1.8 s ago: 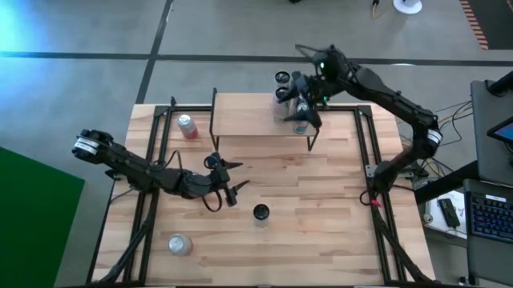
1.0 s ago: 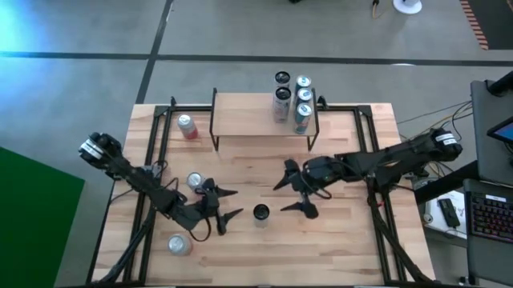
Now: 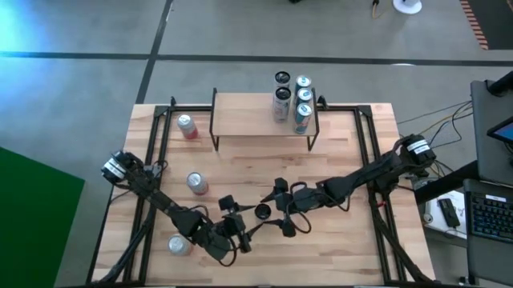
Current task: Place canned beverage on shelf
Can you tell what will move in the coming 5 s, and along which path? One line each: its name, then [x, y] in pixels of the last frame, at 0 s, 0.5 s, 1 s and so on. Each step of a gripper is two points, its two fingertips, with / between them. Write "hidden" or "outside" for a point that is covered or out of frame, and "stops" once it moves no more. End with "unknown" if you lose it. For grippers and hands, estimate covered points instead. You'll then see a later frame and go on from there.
silver can with black top: [263, 214] [263, 214] [264, 213] [272, 185] [274, 143] [279, 123] [281, 118] stops
robot's left gripper: [256, 206]/[263, 223] [253, 209]/[260, 225] [242, 204]/[250, 220] [240, 200]/[249, 216] [244, 195]/[253, 210] [244, 196]/[252, 211] [244, 195]/[252, 211] [243, 194]/[252, 210] [239, 187]/[249, 202] [218, 155]/[228, 166] [186, 123]/[199, 127]
robot's right gripper: [262, 222]/[260, 203] [262, 222]/[259, 204] [262, 221]/[260, 207] [271, 194]/[269, 179] [272, 146]/[273, 132] [277, 118]/[280, 105] [278, 115]/[282, 102] [278, 115]/[281, 100] [284, 109]/[289, 92] [288, 132]/[291, 114] [282, 163]/[282, 145]

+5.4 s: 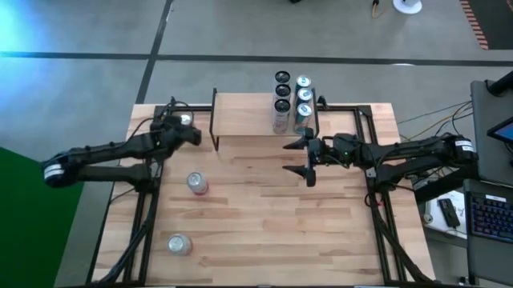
robot's left gripper: [176, 122]/[192, 125] [176, 122]/[193, 124] [178, 123]/[191, 126] [178, 125]/[189, 128] [181, 130]/[187, 132] [187, 136]/[192, 138] [194, 136]/[198, 139] [200, 136]/[204, 140] [206, 163]/[213, 173] [198, 172]/[207, 185] [192, 169]/[202, 182]

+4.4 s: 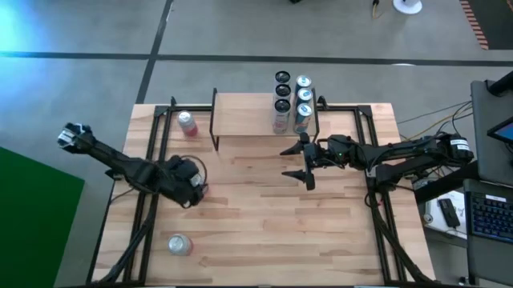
silver and pink can: [197, 183] [197, 184] [197, 184] [197, 185] [197, 186] [197, 187] [196, 186] [200, 182] [208, 158] [230, 131] [247, 107]
robot's left gripper: [198, 171]/[207, 184] [192, 170]/[202, 183] [192, 173]/[203, 185] [191, 173]/[202, 185] [191, 175]/[203, 188] [185, 175]/[200, 190] [189, 177]/[201, 189] [194, 175]/[204, 186] [203, 148]/[213, 161] [226, 117]/[233, 132] [244, 97]/[247, 113]

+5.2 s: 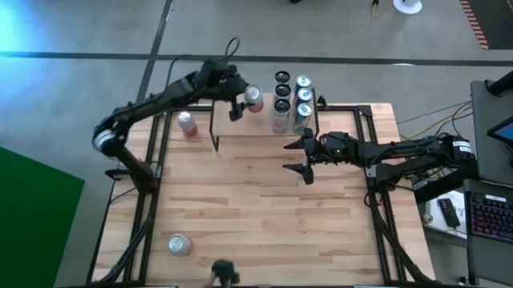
silver and pink can: [188, 124] [188, 124] [188, 124] [188, 124] [188, 124] [188, 124] [188, 124] [188, 124] [188, 124] [190, 129] [197, 141]
robot's left gripper: [251, 88]/[253, 104] [259, 82]/[260, 96] [259, 84]/[260, 97] [252, 91]/[253, 107] [240, 86]/[244, 102] [213, 87]/[222, 103] [176, 107]/[194, 115] [174, 116]/[192, 121] [179, 118]/[193, 122] [182, 118]/[195, 123] [192, 129]/[202, 138]

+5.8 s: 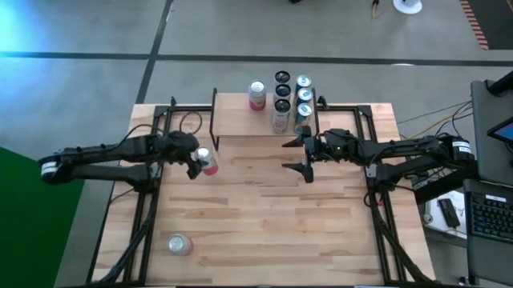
silver and pink can: [207, 161] [211, 173] [215, 184] [220, 197] [230, 208] [239, 213] [246, 207] [250, 206] [252, 209] stops
robot's left gripper: [200, 150]/[207, 162] [208, 166]/[213, 179] [212, 179]/[218, 193] [215, 186]/[220, 201] [229, 200]/[231, 217] [236, 203]/[236, 222] [246, 196]/[243, 217] [253, 193]/[248, 213] [258, 195]/[252, 215] [262, 201]/[254, 220] [262, 199]/[254, 220]
robot's right gripper: [281, 164]/[281, 146] [278, 168]/[276, 150] [271, 169]/[269, 153] [277, 180]/[272, 163] [282, 197]/[272, 181] [269, 209]/[259, 193] [273, 222]/[260, 207] [264, 213]/[254, 195] [263, 214]/[253, 196] [263, 222]/[250, 206] [262, 220]/[251, 206]

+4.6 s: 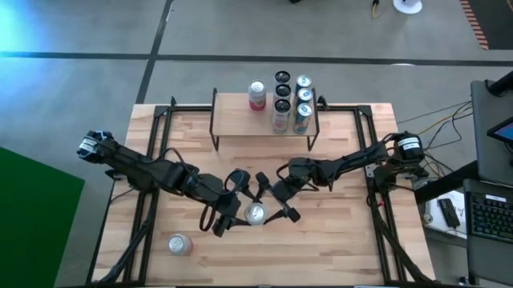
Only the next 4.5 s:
silver and pink can: [256, 214] [255, 210] [255, 205] [253, 199] [252, 192] [251, 190] [252, 180] [249, 161] [239, 138] [242, 126]
robot's left gripper: [262, 201]/[254, 220] [262, 199]/[254, 221] [262, 178]/[260, 206] [249, 176]/[252, 203] [249, 173]/[255, 199] [250, 177]/[255, 197] [250, 169]/[256, 189] [248, 149]/[255, 168] [233, 124]/[241, 141] [237, 109]/[243, 125]
robot's right gripper: [262, 222]/[250, 207] [262, 220]/[251, 206] [260, 217]/[251, 202] [255, 206]/[249, 190] [252, 200]/[248, 184] [252, 200]/[248, 184] [252, 199]/[247, 179] [266, 183]/[266, 163] [295, 173]/[295, 153] [298, 170]/[298, 150]

